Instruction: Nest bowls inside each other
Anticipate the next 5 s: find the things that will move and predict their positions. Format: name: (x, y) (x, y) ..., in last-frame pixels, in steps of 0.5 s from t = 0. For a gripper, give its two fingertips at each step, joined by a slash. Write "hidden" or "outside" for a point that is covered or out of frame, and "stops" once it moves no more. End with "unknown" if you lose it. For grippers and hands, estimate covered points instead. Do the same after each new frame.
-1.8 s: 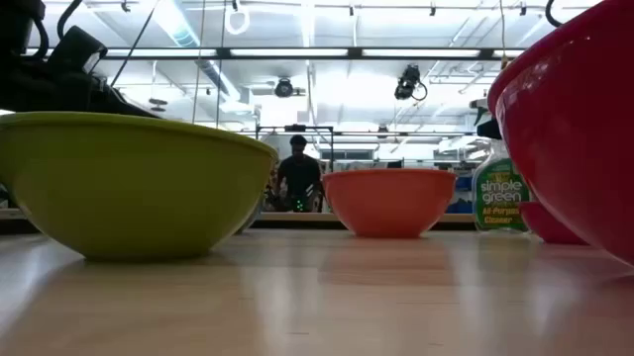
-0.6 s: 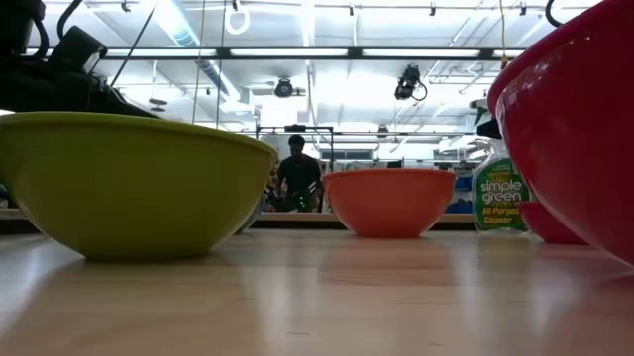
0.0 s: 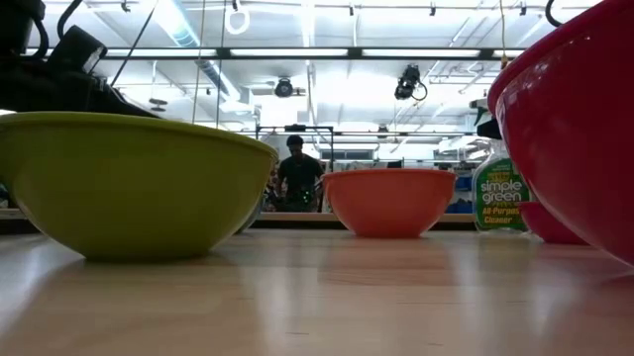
robot's left gripper: (166, 122)/(165, 122) (170, 71)/(171, 57) (169, 59)/(167, 38) (169, 54)/(165, 31) outside outside outside (211, 11)/outside (210, 34)/(222, 5) (211, 46)/(225, 22) (212, 45)/(225, 21)
robot's right gripper: (483, 136)/(483, 138) (483, 136)/(483, 138) (481, 121)/(481, 125) (496, 27)/(491, 42) outside (452, 6)/(453, 21) outside/(402, 9) (399, 95)/(408, 100) (435, 164)/(454, 167) (435, 191)/(450, 192) (438, 209)/(443, 210)

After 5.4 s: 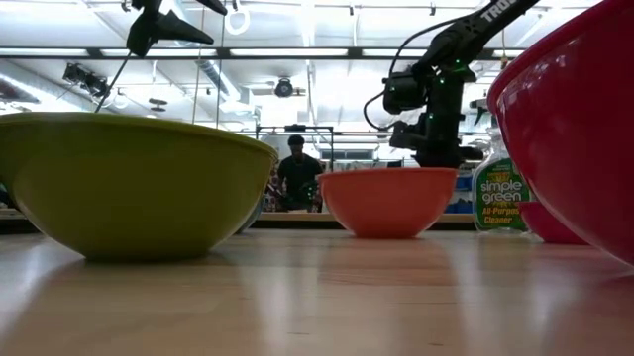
orange bowl: (387, 203) (401, 200) (398, 171) (419, 129) (477, 65) (535, 2) hidden hidden hidden hidden hidden
large red bowl: (604, 138) (604, 138) (604, 138) (604, 138) (604, 138) (604, 138) (599, 140) (594, 141) (590, 141) stops
robot's right gripper: (437, 204)/(440, 204) (441, 189)/(441, 189) (437, 187)/(438, 187) (435, 144)/(436, 144) (451, 41)/(451, 43) (566, 22)/(566, 24) (618, 94)/(617, 95) (602, 138)/(601, 139) (607, 138)/(598, 140) outside (599, 89)/(591, 100)

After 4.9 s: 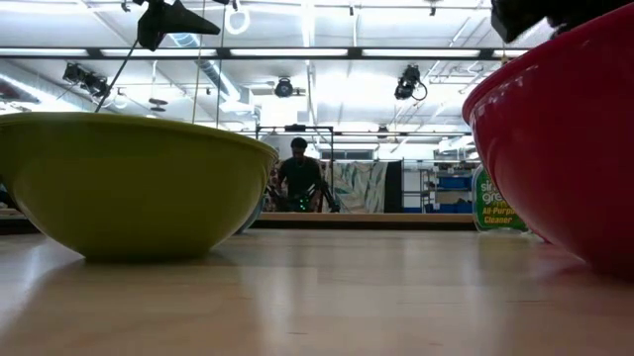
lime green bowl: (133, 185) (133, 185) (133, 185) (133, 185) (137, 185) (148, 185) (160, 149) (226, 97) (317, 48) (408, 0) (550, 20)
robot's left gripper: (221, 31)/(229, 4) (223, 41)/(232, 13) (171, 42)/outside outside outside outside outside outside outside outside outside
robot's right gripper: outside/(625, 98) (442, 90)/(450, 106) (308, 76)/(323, 96) (229, 122)/(252, 136) (225, 196)/(247, 202) (229, 198)/(229, 198) (228, 160)/(228, 160) (255, 115)/(255, 116) (295, 44)/(295, 46) outside (549, 63)/(548, 64)

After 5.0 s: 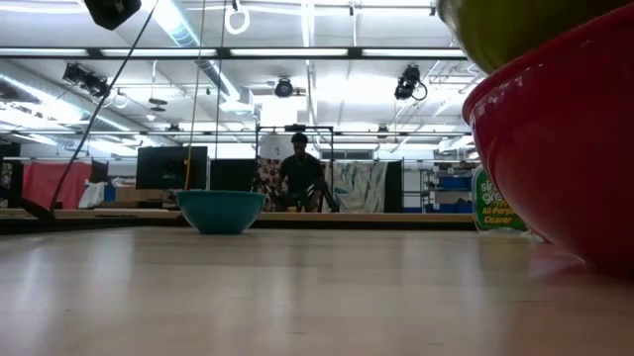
teal bowl: (221, 212) (221, 212) (221, 212) (221, 212) (221, 212) (221, 212) (221, 212) (220, 211) (219, 207) (229, 189) (286, 116)
robot's left gripper: outside outside outside outside (181, 39)/(185, 4) (153, 148)/(170, 138) (145, 161)/(170, 151) (160, 199)/(185, 184) (178, 220)/(194, 210) (190, 214)/(190, 214) (243, 158)/(243, 157)
robot's right gripper: (549, 63)/(548, 64) (607, 163)/(606, 163) outside/(630, 185) (628, 87)/(609, 103) (493, 78)/(500, 89) (329, 74)/(344, 89) (313, 116)/(327, 130) (312, 109)/(326, 124) (314, 111)/(327, 126) (331, 115)/(344, 130) (391, 89)/(403, 103)

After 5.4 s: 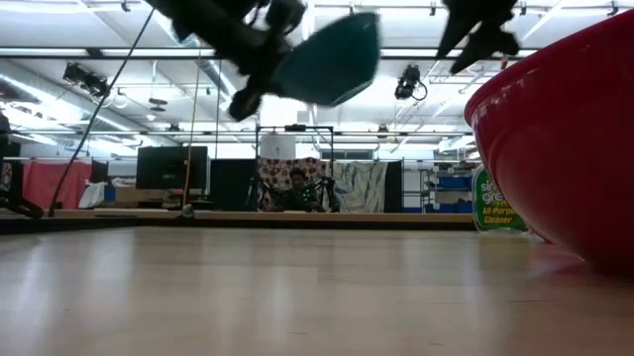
teal bowl: (329, 62) (463, 28) hidden hidden hidden hidden hidden hidden hidden hidden hidden
robot's left gripper: (312, 101)/(312, 100) (443, 47)/(443, 46) (554, 72)/(555, 71) (565, 152)/(566, 151) (573, 138)/(614, 114) (530, 86)/(560, 66) (529, 60)/(549, 42) (574, 6)/outside (441, 12)/outside (314, 53)/(315, 27) (287, 74)/(290, 53)
robot's right gripper: (444, 61)/(457, 75) (499, 36)/(515, 52) (567, 56)/(587, 68) (573, 54)/(594, 66) (570, 55)/(590, 67) (583, 82)/(603, 91) (595, 142)/(620, 144) (581, 162)/(606, 163) (560, 184)/(577, 183) (575, 213)/(579, 210) (570, 224)/(572, 222)

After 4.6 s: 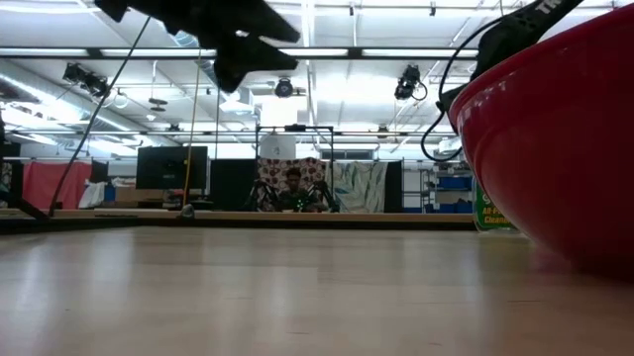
robot's left gripper: (298, 64)/(299, 40) (286, 76)/(289, 54) (287, 76)/(290, 54) (288, 74)/(291, 52) (287, 74)/(291, 52) (288, 73)/(291, 51) (288, 73)/(291, 51) (253, 25)/outside (198, 48)/(196, 25) (170, 69)/(167, 45) (169, 86)/(168, 62)
robot's right gripper: (573, 216)/(576, 213) (570, 225)/(571, 223) (573, 216)/(574, 216) (525, 171)/(525, 172) (548, 94)/(547, 97) (602, 114)/(601, 118) outside (605, 86)/(606, 106) (527, 28)/(532, 45) (523, 44)/(526, 60) (523, 63)/(525, 79)

